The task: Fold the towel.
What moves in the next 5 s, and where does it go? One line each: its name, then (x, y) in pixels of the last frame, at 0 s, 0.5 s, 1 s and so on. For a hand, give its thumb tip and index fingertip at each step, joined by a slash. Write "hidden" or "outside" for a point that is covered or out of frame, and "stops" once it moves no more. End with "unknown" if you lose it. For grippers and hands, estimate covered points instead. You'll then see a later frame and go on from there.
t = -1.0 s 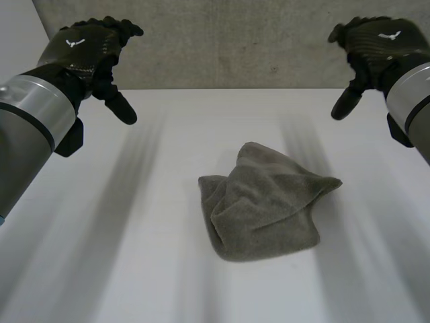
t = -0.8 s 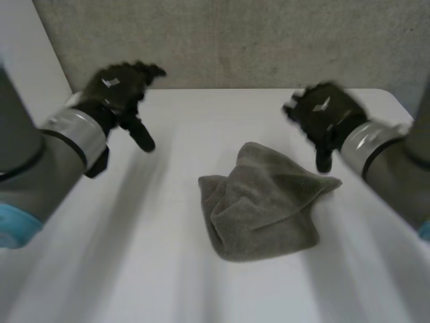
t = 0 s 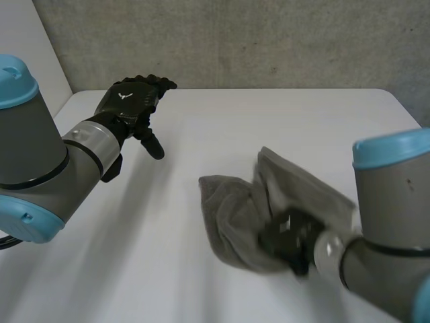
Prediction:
gray towel: (273, 211) (282, 255) (282, 255) (299, 232) (258, 51) (257, 216) (265, 218) (260, 217) (249, 208) (240, 202) (232, 195)
left robot hand: (159, 156)/(175, 86) (177, 181)/(196, 116) (203, 213)/(236, 162) (210, 184)/(224, 164) (173, 83)/(179, 62) (206, 247)/(222, 211) (216, 243)/(247, 182) (216, 197)/(243, 154) (182, 161)/(191, 136) (152, 185)/(166, 149) (123, 210)/(140, 161)
right robot hand: (279, 259)/(261, 242) (292, 234)/(242, 170) (316, 233)/(282, 185) (312, 157)/(302, 142) (342, 70)/(331, 51) (306, 201)/(293, 188) (334, 200)/(322, 184) (337, 203)/(325, 185) (338, 200)/(327, 184) (340, 199)/(330, 182) (343, 198)/(333, 179)

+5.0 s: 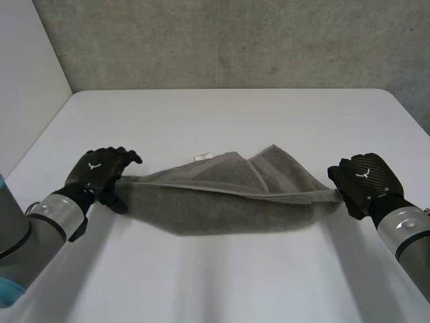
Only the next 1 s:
gray towel: (232, 195) (232, 192) (215, 183)
left robot hand: (123, 210)/(140, 161) (116, 190)/(124, 174) (83, 127)/(95, 111)
right robot hand: (343, 198)/(333, 179) (354, 182)/(343, 161) (394, 123)/(374, 110)

